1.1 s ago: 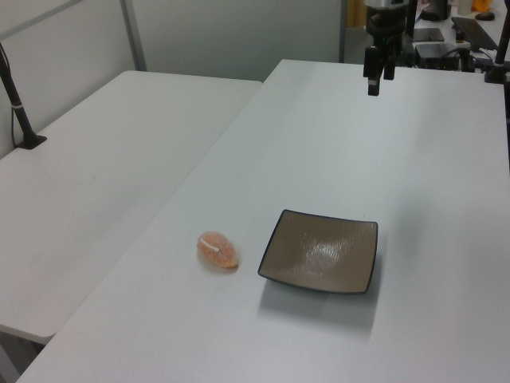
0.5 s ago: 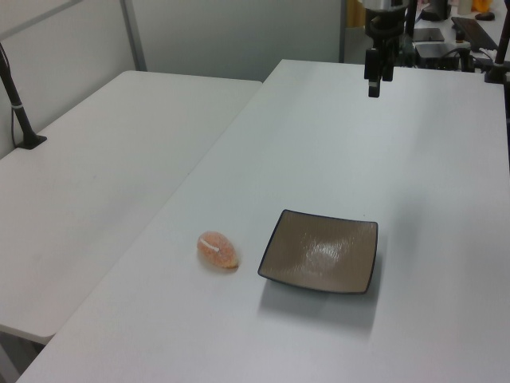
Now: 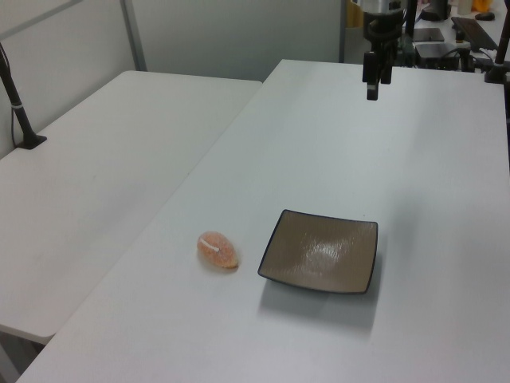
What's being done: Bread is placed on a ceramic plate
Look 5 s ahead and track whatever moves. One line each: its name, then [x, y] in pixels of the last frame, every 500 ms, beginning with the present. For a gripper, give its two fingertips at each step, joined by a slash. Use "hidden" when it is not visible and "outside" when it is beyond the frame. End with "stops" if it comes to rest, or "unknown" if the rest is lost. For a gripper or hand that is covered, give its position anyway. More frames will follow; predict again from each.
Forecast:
gripper: [385, 85]/[373, 100] [381, 94]/[369, 109] [357, 111]/[341, 126] [314, 126]/[292, 137] [274, 163]/[244, 168] [251, 181]/[219, 186] [238, 201]/[207, 209] [231, 220]/[201, 230] [230, 232]/[202, 245] [221, 242]/[207, 249] [215, 240]/[210, 243]

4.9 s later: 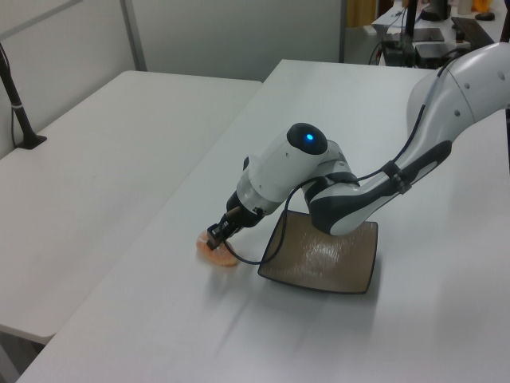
oval bread roll: [217, 248] [213, 218] [234, 192] [278, 214] [310, 238] [316, 249] [320, 255] stops
gripper: [216, 242]/[211, 245] [211, 213]/[206, 215] [232, 187]/[227, 189] [276, 206]/[272, 209] [308, 233]/[304, 238] [320, 226]/[302, 246] [325, 214]/[305, 237] [366, 169]/[356, 196] [388, 114]/[382, 137] [387, 88]/[374, 104] [384, 84]/[373, 99]

